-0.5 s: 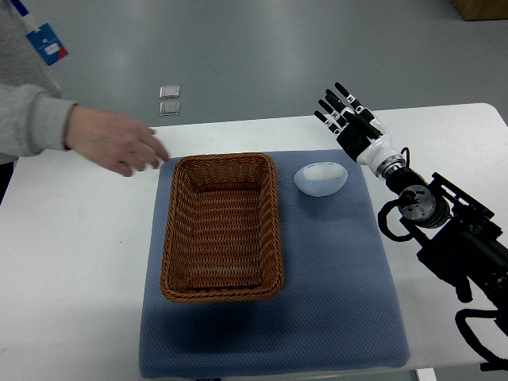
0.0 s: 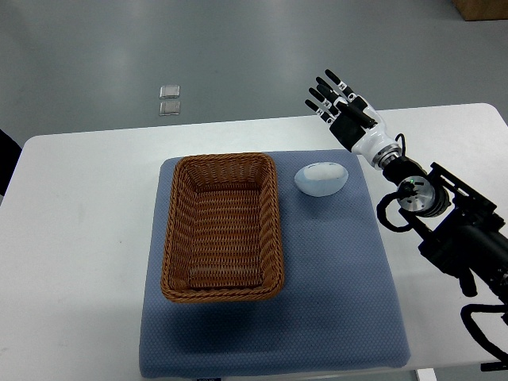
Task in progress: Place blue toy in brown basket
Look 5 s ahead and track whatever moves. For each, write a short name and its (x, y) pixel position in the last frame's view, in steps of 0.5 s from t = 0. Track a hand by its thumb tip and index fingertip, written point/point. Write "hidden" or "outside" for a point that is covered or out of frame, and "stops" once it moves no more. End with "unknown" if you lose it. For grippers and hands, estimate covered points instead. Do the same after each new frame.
pale blue oval plush toy: (321, 179) (321, 179) (321, 179) (322, 174) (325, 162) (328, 149) (251, 138) (201, 185) (218, 205) (214, 224) (217, 221)
right robot hand: (371, 125)/(327, 71) (347, 145)/(308, 100) (323, 166)/(289, 128) (312, 175)/(285, 142) (322, 167)/(304, 135) (332, 159)/(323, 129) (258, 148)/(244, 114) (210, 194)/(193, 162) (231, 220)/(208, 187) (236, 223)/(199, 188) (203, 183)/(167, 142)

